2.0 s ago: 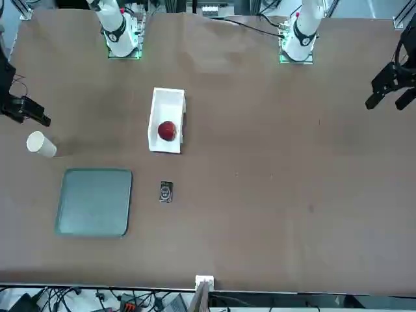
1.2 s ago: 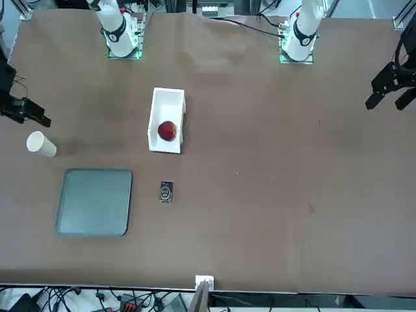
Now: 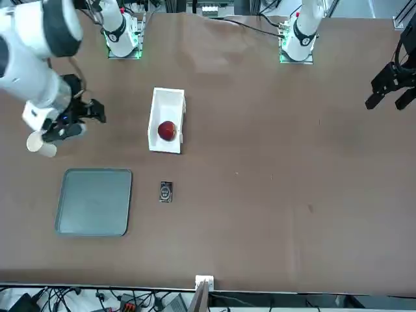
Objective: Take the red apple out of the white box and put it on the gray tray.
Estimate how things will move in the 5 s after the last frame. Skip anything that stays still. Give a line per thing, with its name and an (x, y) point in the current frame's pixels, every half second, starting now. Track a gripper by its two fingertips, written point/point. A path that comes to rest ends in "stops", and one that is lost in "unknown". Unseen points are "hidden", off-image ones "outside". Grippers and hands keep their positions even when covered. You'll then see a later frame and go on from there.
left gripper: (104, 121)/(83, 126) (111, 117)/(92, 131) (114, 118)/(98, 136) (117, 122)/(102, 139) (119, 122)/(105, 139) (128, 121)/(115, 138) (137, 120)/(126, 137) (147, 119)/(136, 136) (155, 120)/(146, 138) (164, 120)/(155, 139) (167, 120)/(158, 139)

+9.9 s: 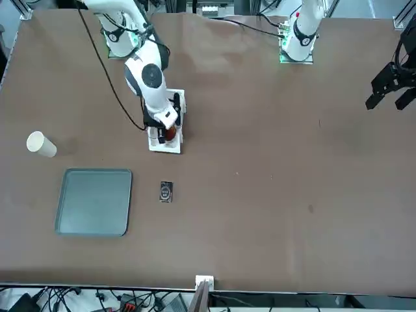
red apple: (167, 131) (159, 127) (148, 135) (127, 157) (106, 179) (95, 194) (90, 201) (88, 196) (88, 191) stops
left gripper: (170, 122)/(163, 141) (162, 118)/(154, 136) (151, 126)/(140, 144) (130, 147)/(119, 165) (109, 168)/(98, 186) (98, 183)/(88, 201) (94, 190)/(84, 207) (92, 185)/(81, 202) (91, 181)/(81, 198) (88, 179)/(76, 199) (77, 179)/(61, 198)

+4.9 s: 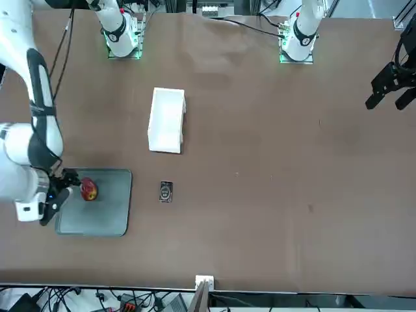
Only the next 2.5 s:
left gripper: (79, 181)/(64, 201) (69, 171)/(51, 189) (57, 159)/(36, 174) (42, 147)/(21, 151) (34, 142)/(22, 139) (32, 133)/(26, 129)

